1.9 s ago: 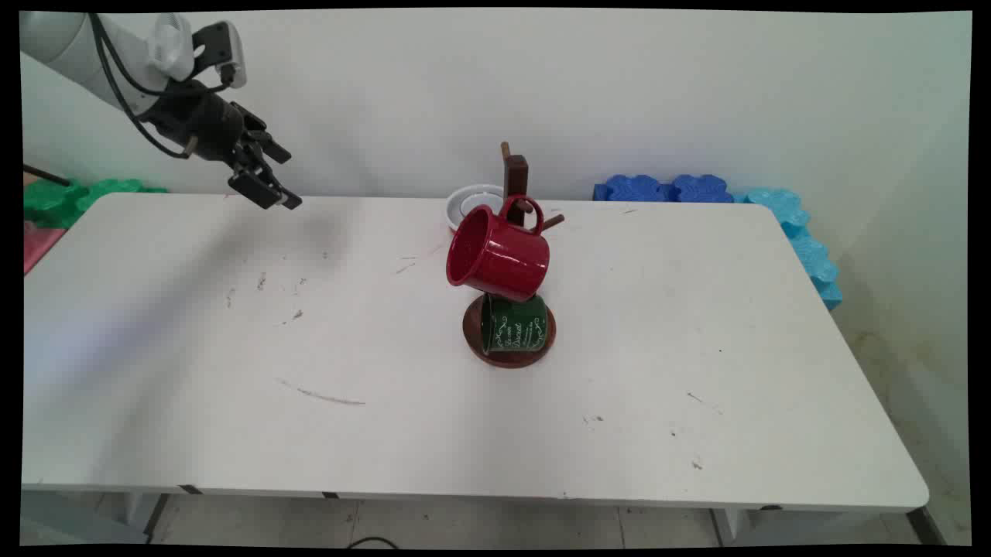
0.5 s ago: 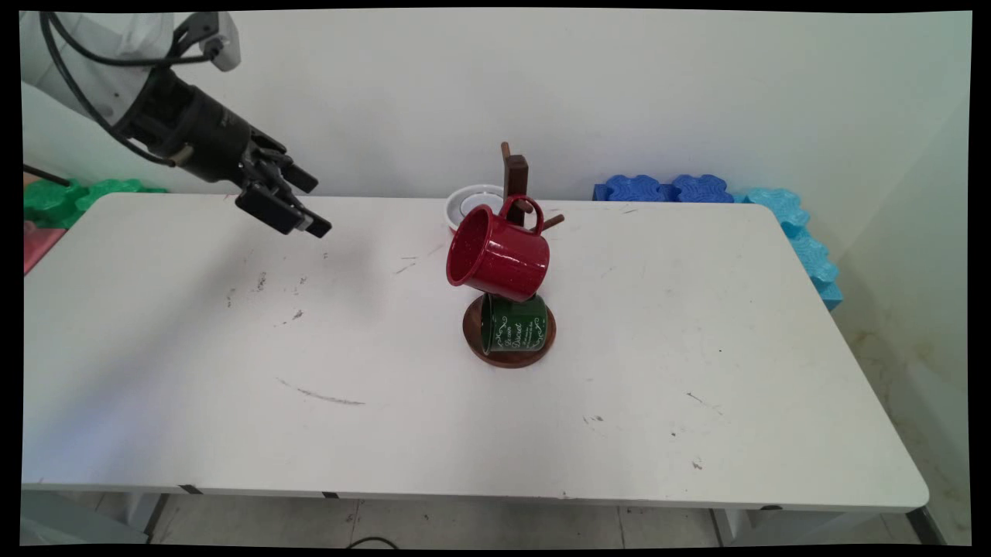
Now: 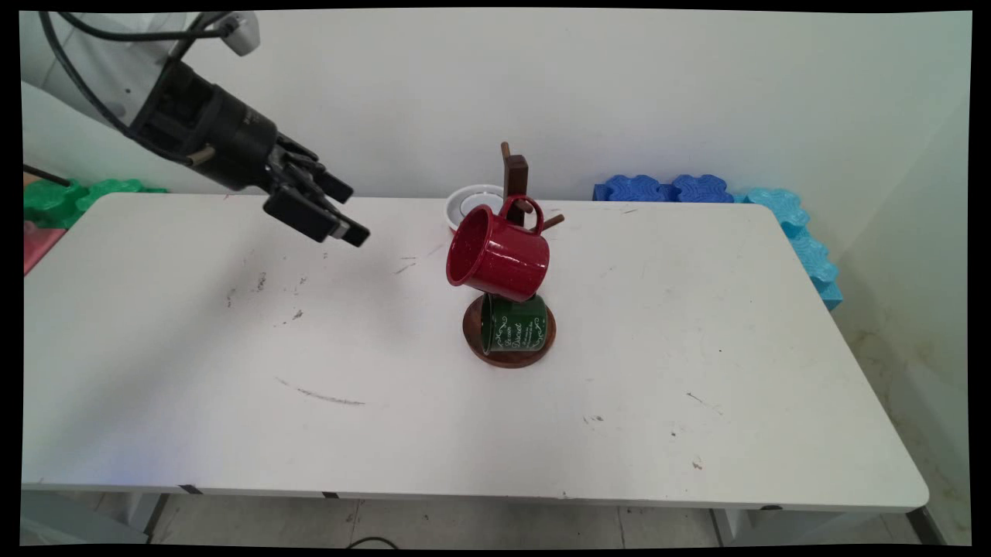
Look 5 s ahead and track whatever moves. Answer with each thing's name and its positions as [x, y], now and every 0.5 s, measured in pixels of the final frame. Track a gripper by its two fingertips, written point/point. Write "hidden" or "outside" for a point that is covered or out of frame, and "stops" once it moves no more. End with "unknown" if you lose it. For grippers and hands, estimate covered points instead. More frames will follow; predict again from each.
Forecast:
black robot gripper: [365, 238]/[350, 195] [405, 250]/[385, 208] [437, 263]/[413, 223] [466, 269]/[438, 230] [489, 274]/[461, 237] [506, 276]/[478, 242] [514, 275]/[491, 250] [510, 267]/[504, 260] [511, 265]/[506, 260] stops

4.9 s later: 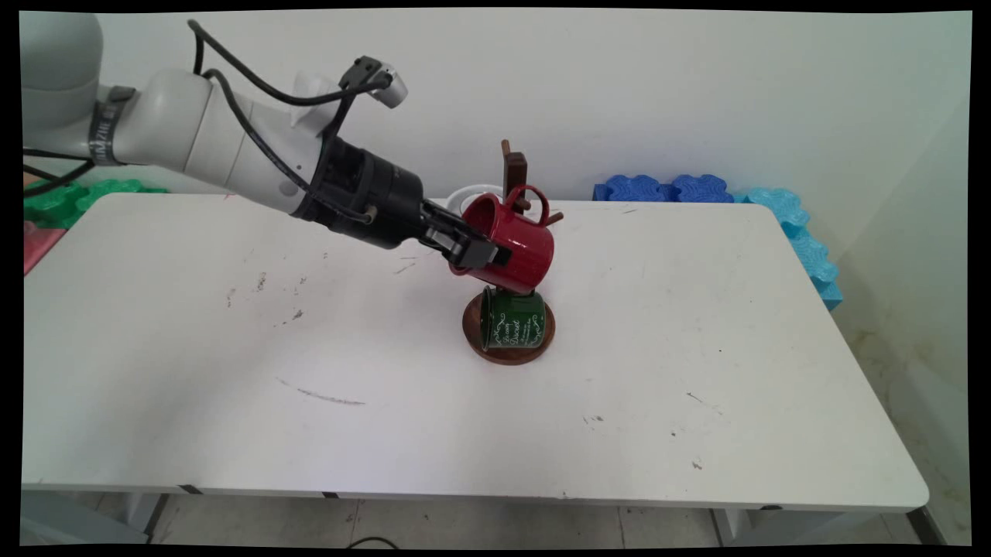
red mug: [503, 243] [511, 244] [517, 245] [501, 252] [476, 254] [428, 243] [383, 235] [352, 235] [351, 238] stops
black robot gripper: [509, 257]/[505, 252] [516, 262]/[511, 256] [519, 264]/[515, 258] [499, 272]/[495, 265] [470, 275]/[466, 268] [417, 264]/[415, 257] [370, 257]/[369, 251] [337, 257]/[338, 251] [336, 260]/[338, 254] stops

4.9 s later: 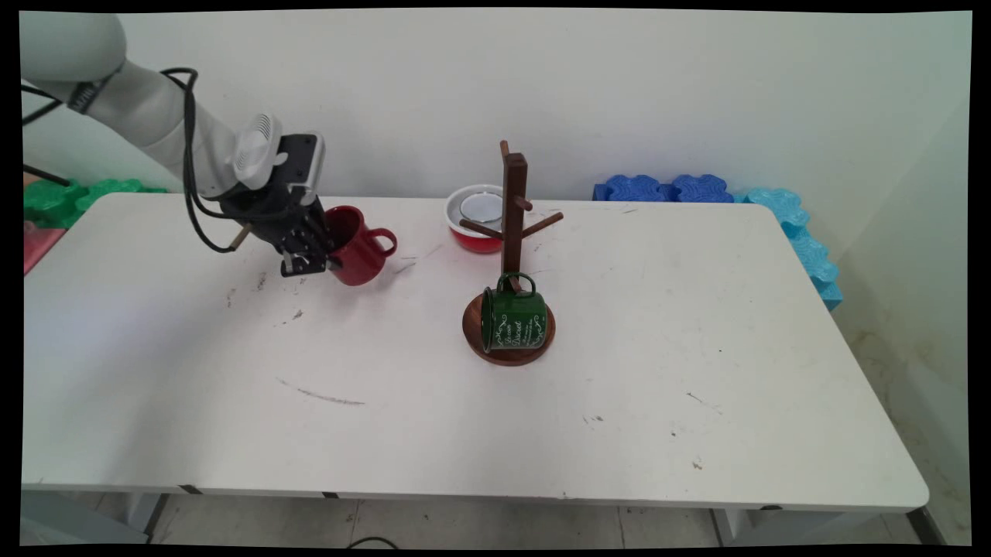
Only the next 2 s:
red mug: [355, 244] [358, 250] [360, 255] [357, 261] [356, 271]
black robot gripper: [339, 266]/[341, 260] [342, 271]/[343, 264] [343, 275]/[345, 269] [340, 281]/[344, 272] [333, 292]/[345, 269]

